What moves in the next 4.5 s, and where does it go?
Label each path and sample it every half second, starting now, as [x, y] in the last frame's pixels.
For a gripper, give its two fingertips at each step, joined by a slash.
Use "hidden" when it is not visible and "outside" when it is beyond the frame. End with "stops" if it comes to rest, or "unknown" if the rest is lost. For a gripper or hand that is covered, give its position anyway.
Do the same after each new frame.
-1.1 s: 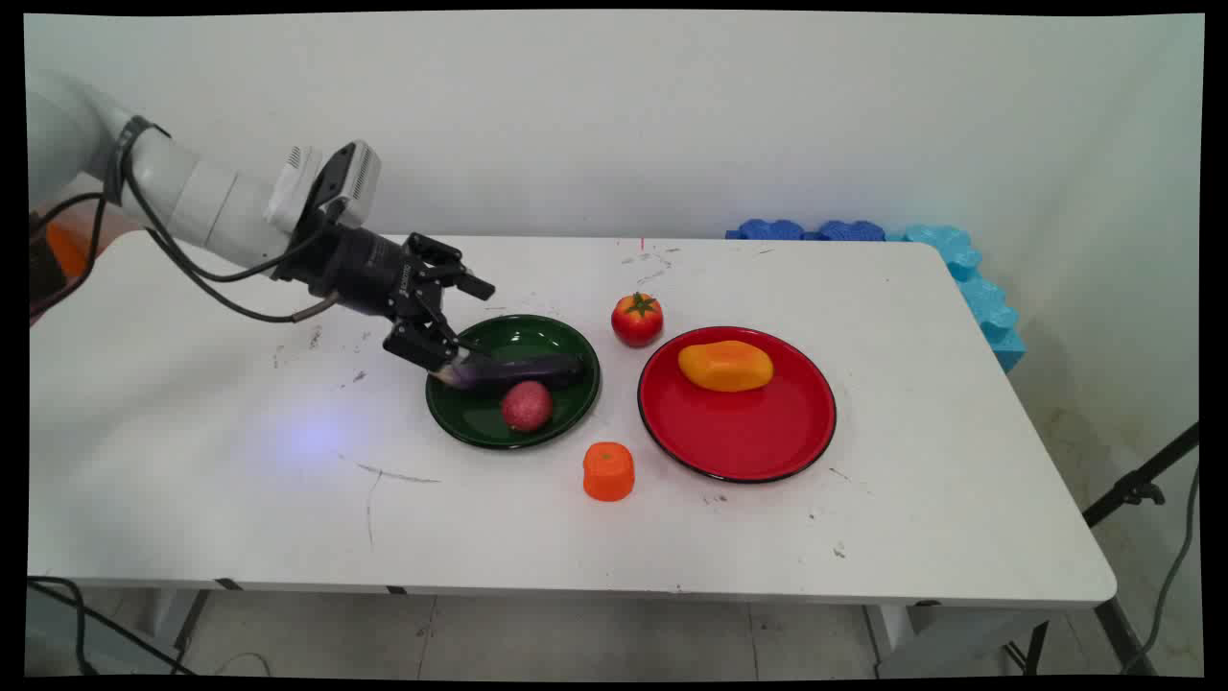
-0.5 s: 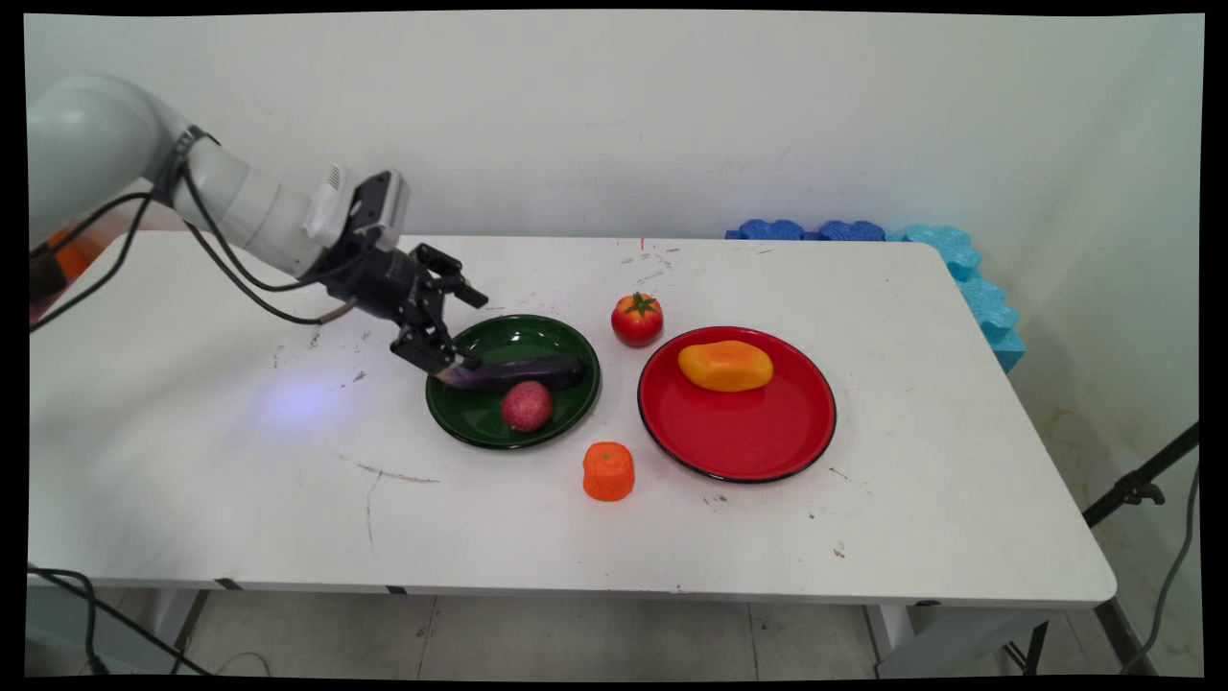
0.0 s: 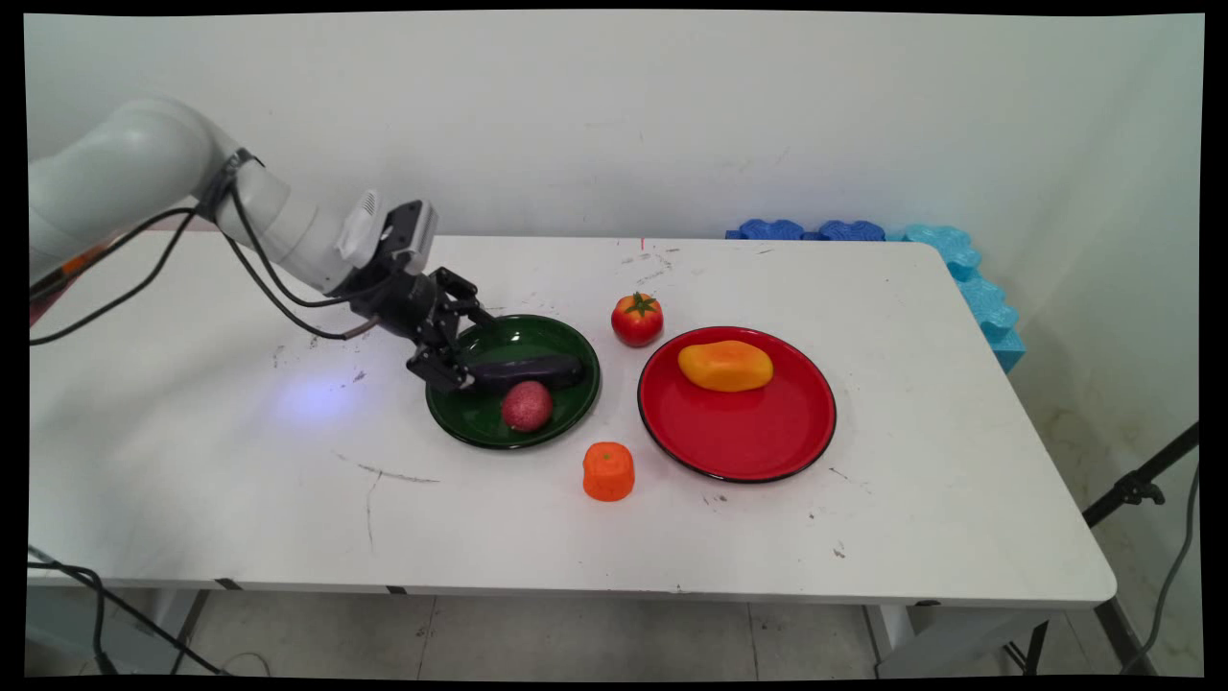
purple eggplant: [512, 372] [512, 372] [521, 357] [531, 341] [541, 324] [586, 341] [616, 412] [630, 482] [636, 513] [642, 525]
black robot gripper: [468, 384]/[491, 322] [479, 391]/[504, 339] [491, 372]/[514, 330] [504, 351]/[524, 319] [516, 330]/[533, 309] [560, 346]/[579, 324] [591, 419]/[610, 395] [606, 490]/[625, 464] [614, 522]/[633, 495] [621, 537]/[639, 508]

